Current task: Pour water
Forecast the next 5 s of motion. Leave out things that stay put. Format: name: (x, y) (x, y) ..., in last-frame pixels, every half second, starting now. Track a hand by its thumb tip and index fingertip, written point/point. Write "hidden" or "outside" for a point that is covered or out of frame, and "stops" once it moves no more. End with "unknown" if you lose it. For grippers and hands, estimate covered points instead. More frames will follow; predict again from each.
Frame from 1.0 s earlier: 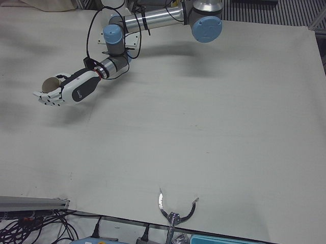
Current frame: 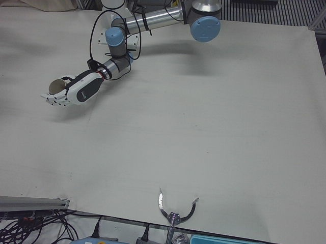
beige paper cup: (60, 88) (56, 85) (57, 86) (67, 92) (77, 98) (95, 104) (121, 107) (138, 109) (161, 111) (199, 113) (236, 115)
white five-fingered robot hand: (58, 81)/(41, 95) (54, 78)/(37, 92) (55, 79)/(37, 93) (64, 84)/(46, 101) (73, 89)/(54, 109) (90, 95)/(72, 118) (115, 99)/(102, 125) (130, 100)/(121, 128) (152, 102)/(146, 130) (189, 105)/(188, 133) (226, 108)/(229, 136)

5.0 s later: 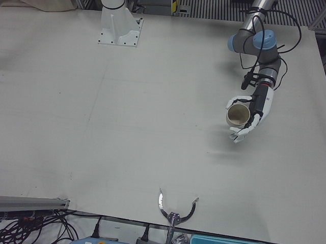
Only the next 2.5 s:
beige paper cup: (237, 115) (248, 113) (258, 111) (266, 112) (260, 123) (255, 134)
white five-fingered robot hand: (227, 108)/(230, 136) (238, 106)/(244, 136) (249, 104)/(257, 136) (257, 101)/(270, 134) (257, 96)/(285, 129) (257, 90)/(299, 124)

